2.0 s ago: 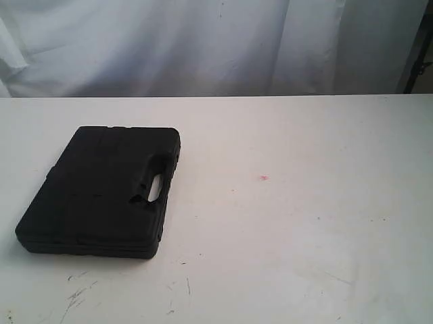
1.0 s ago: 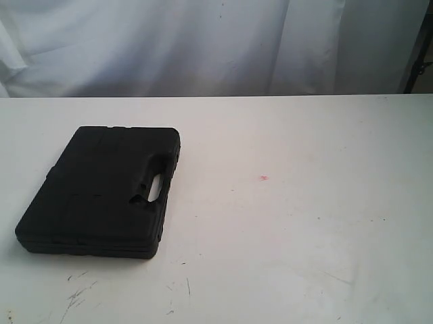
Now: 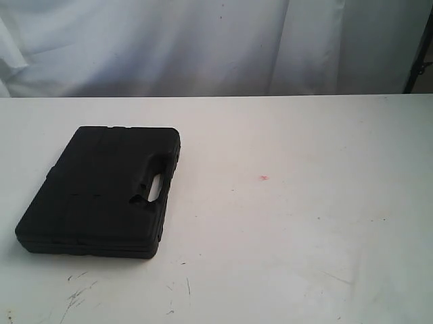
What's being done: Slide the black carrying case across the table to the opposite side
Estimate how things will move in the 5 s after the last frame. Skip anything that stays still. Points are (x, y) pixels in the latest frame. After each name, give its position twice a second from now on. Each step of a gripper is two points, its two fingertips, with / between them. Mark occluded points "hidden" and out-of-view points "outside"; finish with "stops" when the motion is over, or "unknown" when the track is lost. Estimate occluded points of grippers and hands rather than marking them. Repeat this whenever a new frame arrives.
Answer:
black carrying case: (101, 191) (101, 191) (101, 191) (101, 191) (101, 191) (101, 191) (103, 191) (112, 190) (139, 192) (158, 194) (182, 193)
robot's left gripper: outside outside (78, 143)/(78, 143) (130, 159)/(130, 159) (164, 174)/(164, 174) (159, 174)/(182, 175) (166, 188)/(188, 189) (178, 185)/(186, 184) (205, 188)/(214, 187) (225, 191)/(234, 190) (252, 185)/(261, 183)

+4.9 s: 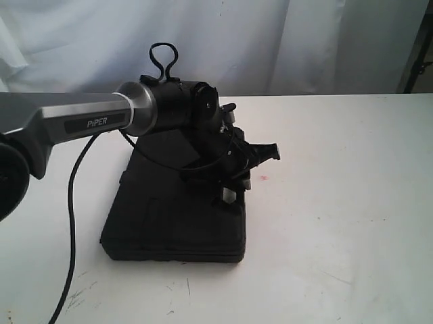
black carrying case: (179, 194) (192, 192) (205, 190) (213, 189) stops
robot's left gripper: (247, 190)/(256, 188) (264, 190)/(273, 188) (280, 188)/(289, 186) (277, 181)/(285, 179) (272, 181)/(297, 175) (264, 162)/(290, 158) (265, 110)/(265, 110) (219, 66)/(219, 66) (189, 18)/(189, 18) (155, 11)/(155, 11) (154, 10)/(154, 10)

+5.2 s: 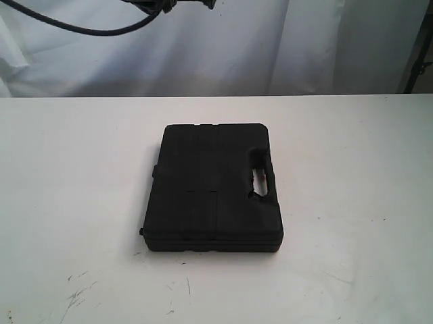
robot's left gripper: (158, 9)/(158, 9) (164, 14)/(164, 14) (30, 53)/(30, 53) outside outside outside outside stops

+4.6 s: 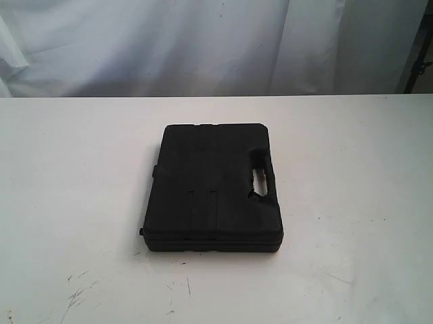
robot's right gripper: outside outside outside outside (420, 179)/(420, 179) (396, 173)/(396, 173) (348, 125)/(348, 125) (275, 140)/(275, 140) (242, 164)/(250, 164) (235, 176)/(255, 174) (236, 185)/(255, 183)

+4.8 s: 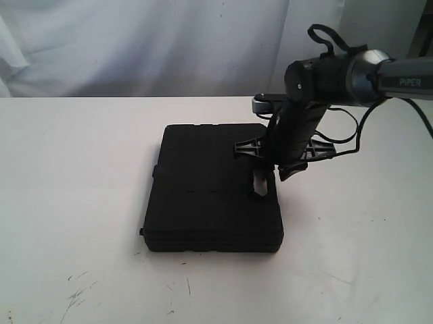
black carrying case: (213, 189) (228, 190) (243, 191) (258, 192) (287, 188) (316, 185) (326, 184) (331, 184) (337, 184) stops
robot's right gripper: (235, 181)/(254, 179) (239, 185)/(251, 183) (244, 186)/(253, 185) (282, 185)/(291, 183) (309, 182)/(318, 180) (339, 173)/(349, 172) (358, 171)/(367, 169) (349, 167)/(371, 163) (356, 79)/(357, 79) (376, 47)/(376, 47) outside

